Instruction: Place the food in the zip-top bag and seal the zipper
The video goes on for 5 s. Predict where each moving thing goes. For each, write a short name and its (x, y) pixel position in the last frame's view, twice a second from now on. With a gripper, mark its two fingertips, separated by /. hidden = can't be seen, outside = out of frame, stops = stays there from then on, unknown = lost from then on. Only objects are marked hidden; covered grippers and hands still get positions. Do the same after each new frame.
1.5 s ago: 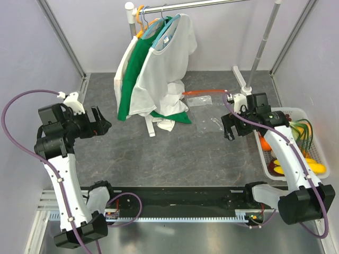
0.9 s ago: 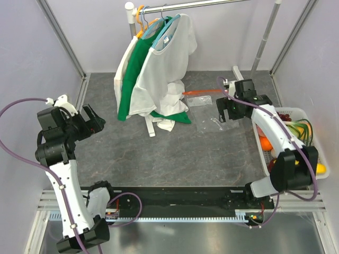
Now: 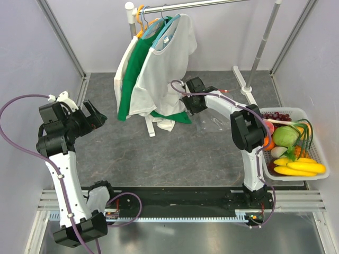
clear zip-top bag with orange zipper: (210, 111) (211, 115) (213, 119) (202, 128) (194, 143) (199, 156) (199, 157) (194, 155) (172, 133) (160, 124) (168, 128)
robot's left gripper: (89, 126)/(105, 117) (93, 123)/(110, 117) (113, 119)/(124, 122) (121, 122)/(129, 136) (146, 126)/(148, 144) (159, 131)/(160, 147) (166, 142)/(166, 155) (167, 154)/(167, 154) (151, 143)/(151, 143) (147, 143)/(147, 143) (177, 135)/(177, 135)
robot's right gripper: (192, 114)/(201, 109) (204, 116)/(204, 116) (215, 118)/(215, 118) (214, 135)/(214, 135) (209, 145)/(209, 145) (210, 157)/(210, 157) (210, 158)/(210, 158) (208, 157)/(208, 148) (205, 126)/(218, 108) (202, 137)/(213, 127) (194, 132)/(204, 127)

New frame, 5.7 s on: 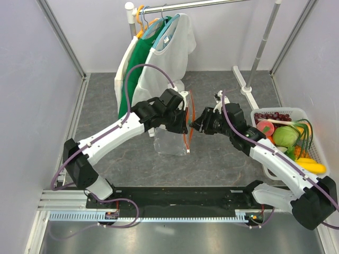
clear zip-top bag with orange zipper: (173, 128) (182, 128) (190, 130) (189, 133) (187, 135) (186, 135) (185, 138) (185, 139) (181, 136) stops
robot's left gripper: (187, 132)/(187, 132) (175, 127)/(175, 127) (181, 126)/(187, 129) (189, 121)/(197, 125) (194, 127)/(199, 130) (182, 127)/(182, 127) (174, 126)/(174, 126) (177, 130)/(177, 130) stops
robot's right gripper: (190, 125)/(196, 125) (207, 128)/(207, 128) (206, 133)/(206, 133) (205, 133)/(205, 133) (203, 130)/(203, 130) (207, 133)/(207, 133) (211, 129)/(211, 129) (213, 138)/(226, 129) (234, 136)/(245, 120) (272, 123)/(287, 110) (299, 125)/(312, 114)

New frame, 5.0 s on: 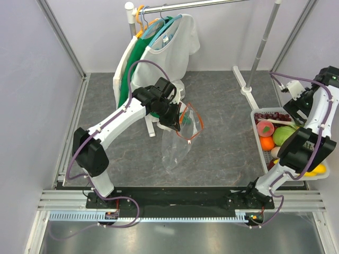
clear zip-top bag with orange zipper: (180, 136) (180, 136) (180, 136) (180, 136) (180, 136) (178, 135) (178, 133) (178, 131) (179, 130) (174, 130) (171, 131)
green onion: (293, 130) (293, 130) (293, 124) (294, 110) (279, 104) (243, 110) (211, 115) (192, 114) (180, 119) (186, 125) (190, 129)
robot's right gripper: (298, 125)/(311, 113) (301, 135)/(310, 128) (308, 131)/(308, 131) (323, 114)/(323, 114) (301, 92)/(301, 92) (247, 84)/(247, 84) (223, 104)/(223, 104) (199, 111)/(199, 111) (188, 123)/(188, 123) (187, 130)/(187, 130) (185, 129)/(185, 129)

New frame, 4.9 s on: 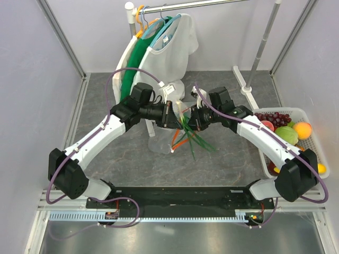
clear zip-top bag with orange zipper: (169, 130) (179, 133) (188, 135) (182, 133) (175, 130) (175, 128) (175, 125) (176, 124) (179, 124) (184, 129) (184, 136)
green onion: (191, 130) (188, 124) (186, 119) (185, 121) (182, 120) (183, 123) (183, 120) (193, 133) (201, 144) (200, 147) (202, 149)
white T-shirt on blue hanger: (165, 67) (164, 67) (163, 68) (160, 68) (159, 68) (160, 67) (160, 67) (163, 66) (166, 67) (168, 74) (167, 77)
green shirt on blue hanger: (140, 71) (139, 71) (138, 70) (135, 69) (133, 68) (133, 67) (133, 66) (136, 70) (139, 74) (147, 79) (144, 80)
cream shirt on orange hanger: (129, 71) (129, 71) (128, 71) (126, 71) (124, 70) (124, 69) (124, 69) (126, 70) (129, 72) (137, 76) (135, 77)
robot's left gripper: (183, 128)/(183, 128) (186, 128)/(186, 128) (193, 133)/(193, 133) (183, 125)/(183, 125) (181, 125)/(181, 125) (178, 124)/(178, 124) (176, 123)/(176, 123) (176, 122)/(176, 122) (180, 124)/(180, 124) (187, 131)/(187, 131) (185, 148)/(185, 148)
robot's right gripper: (185, 129)/(185, 129) (187, 124)/(187, 124) (194, 131)/(194, 131) (195, 129)/(195, 129) (185, 133)/(185, 133) (188, 131)/(188, 131) (195, 128)/(195, 128) (213, 143)/(213, 143) (217, 153)/(217, 153) (212, 152)/(212, 152) (213, 159)/(213, 159)

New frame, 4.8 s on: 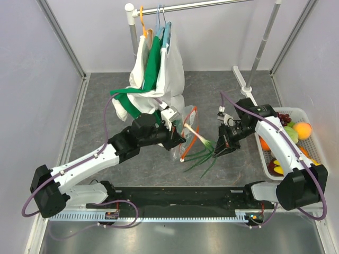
clear zip-top bag with orange zipper: (184, 134) (184, 141) (184, 147) (178, 151) (173, 155) (172, 147) (171, 139) (172, 139) (173, 141) (174, 142) (174, 144)
green onion: (202, 150) (203, 147) (204, 145) (199, 141) (194, 137) (195, 137) (196, 136) (195, 137) (194, 137) (202, 143) (214, 151)
robot's left gripper: (186, 139)/(186, 139) (187, 154)/(187, 154) (196, 153)/(196, 153) (203, 151)/(203, 151) (200, 145)/(200, 145) (194, 149)/(194, 149) (191, 143)/(191, 143) (189, 138)/(189, 138) (192, 139)/(192, 139) (195, 142)/(195, 142) (190, 139)/(190, 139)
robot's right gripper: (213, 156)/(213, 156) (212, 163)/(212, 163) (209, 145)/(209, 145) (210, 134)/(210, 134) (199, 143)/(199, 143) (203, 136)/(203, 136) (206, 142)/(206, 142) (209, 143)/(209, 143) (204, 142)/(204, 142) (196, 146)/(198, 140) (207, 131)/(217, 117)

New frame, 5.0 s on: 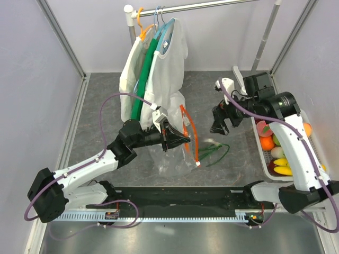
clear zip-top bag with orange zipper: (174, 144) (174, 143) (174, 142) (187, 148) (193, 145) (197, 146) (202, 141) (205, 136) (201, 134) (196, 133) (192, 132)
green onion: (214, 151) (217, 143) (220, 136) stops
robot's left gripper: (190, 139)/(190, 139) (188, 139)/(188, 139) (187, 142)/(187, 142) (196, 151)/(196, 151) (190, 135)/(198, 149) (201, 119)/(207, 141) (204, 115)/(215, 127) (210, 129)/(217, 135) (188, 115)/(188, 115) (178, 120)/(178, 120) (176, 119)/(176, 119)
robot's right gripper: (210, 130)/(220, 118) (221, 139)/(228, 126) (204, 132)/(211, 127) (200, 139)/(201, 139) (210, 139)/(210, 139) (217, 140)/(217, 140) (217, 136)/(217, 136) (218, 134)/(218, 134) (219, 136)/(219, 136) (216, 122)/(231, 119) (221, 152)/(227, 137)

